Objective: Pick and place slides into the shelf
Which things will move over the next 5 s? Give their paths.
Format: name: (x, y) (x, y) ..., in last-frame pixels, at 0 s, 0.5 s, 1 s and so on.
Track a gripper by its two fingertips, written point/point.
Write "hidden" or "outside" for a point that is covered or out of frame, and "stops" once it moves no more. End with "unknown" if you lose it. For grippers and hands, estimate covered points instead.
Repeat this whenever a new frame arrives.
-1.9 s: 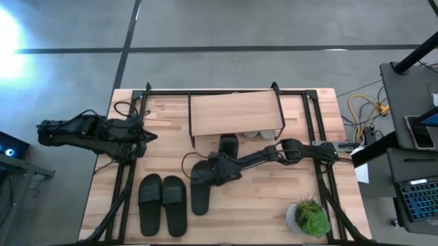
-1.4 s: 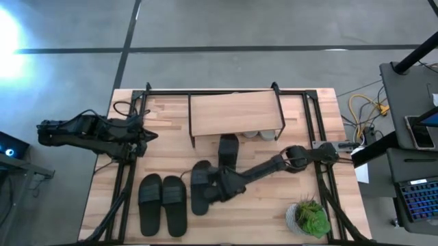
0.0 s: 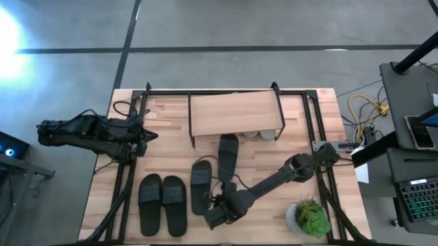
small black slide sandal: (227, 157) (228, 156) (230, 151) (231, 148) (231, 148) (230, 146) (227, 140) (223, 135) stops
robot's right gripper: (219, 201)/(219, 201) (224, 187)/(224, 187) (231, 176)/(231, 176) (227, 159)/(227, 159) (227, 170)/(227, 170) (250, 172)/(250, 172) (248, 167)/(248, 167) (242, 157)/(242, 157) (238, 154)/(238, 154) (218, 183)/(218, 183) (200, 190)/(200, 190)

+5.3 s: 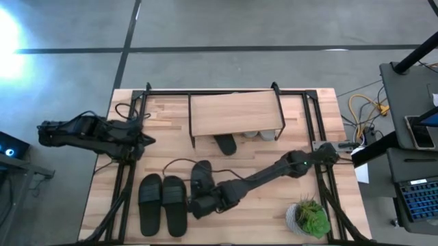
small black slide sandal: (201, 187) (201, 187) (201, 187) (201, 187) (202, 179) (203, 171) (205, 166) (206, 161) (207, 159) stops
robot's right gripper: (198, 195)/(198, 195) (201, 214)/(207, 212) (198, 223)/(201, 223) (196, 218)/(196, 218) (198, 213)/(198, 213) (195, 196)/(195, 196) (206, 192)/(206, 192) (210, 180)/(211, 180) (210, 187)/(210, 187) (210, 185)/(211, 185) (208, 183)/(209, 183)

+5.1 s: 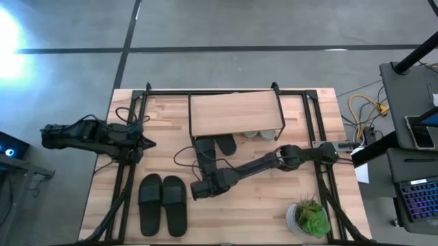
small black slide sandal: (207, 155) (203, 137) (203, 130) stops
robot's right gripper: (208, 180)/(208, 180) (206, 164)/(206, 164) (201, 153)/(201, 153) (198, 151)/(198, 151) (212, 164)/(212, 164) (223, 167)/(223, 167) (222, 165)/(222, 165) (227, 157)/(227, 157) (224, 151)/(224, 151) (224, 148)/(224, 148) (240, 151)/(240, 151)

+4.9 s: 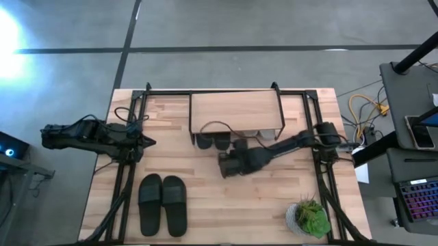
robot's right gripper: (231, 150)/(231, 150) (250, 153)/(252, 153) (248, 144)/(248, 144) (250, 136)/(250, 136) (249, 134)/(249, 134) (248, 134)/(248, 134) (237, 143)/(237, 143) (242, 138)/(242, 138) (263, 157)/(263, 157) (271, 138)/(271, 138) (274, 131)/(274, 131)

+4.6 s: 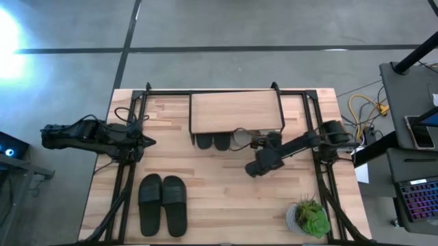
robot's left gripper: (156, 142)/(156, 142) (156, 143)/(156, 143) (157, 143)/(157, 143) (158, 143)/(158, 143) (158, 143)/(158, 143) (158, 143)/(158, 143) (158, 143)/(158, 143) (163, 147)/(163, 147) (156, 160)/(156, 160) (154, 182)/(154, 182) (141, 205)/(141, 208)
robot's right gripper: (272, 135)/(272, 135) (269, 132)/(269, 132) (268, 135)/(268, 135) (269, 130)/(269, 130) (262, 133)/(262, 133) (257, 134)/(258, 134) (232, 164)/(232, 164) (206, 187)/(212, 180) (219, 191)/(226, 182) (242, 199)/(249, 192) (243, 198)/(250, 191)

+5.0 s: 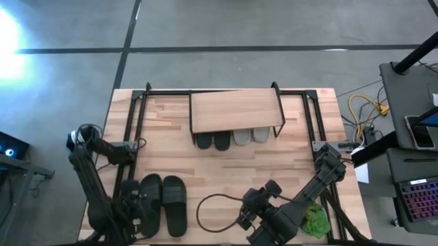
large black slide sandal: (150, 204) (148, 201) (147, 197) (145, 193) (172, 162) (198, 131) (220, 108) (222, 112) (222, 114) stops
robot's left gripper: (141, 205)/(141, 208) (146, 197)/(149, 207) (147, 187)/(149, 192) (146, 180)/(146, 181) (174, 146)/(174, 146) (206, 98)/(206, 98) (225, 88)/(225, 88) (224, 94)/(224, 94) (224, 96)/(224, 96) (224, 96)/(226, 100) (225, 104)/(227, 110)
robot's right gripper: (243, 198)/(250, 191) (244, 197)/(251, 189) (242, 193)/(249, 186) (239, 179)/(246, 174) (250, 156)/(256, 152) (258, 145)/(264, 140) (260, 132)/(267, 129) (259, 135)/(265, 132) (258, 137)/(264, 133) (259, 139)/(264, 135) (259, 140)/(264, 137)

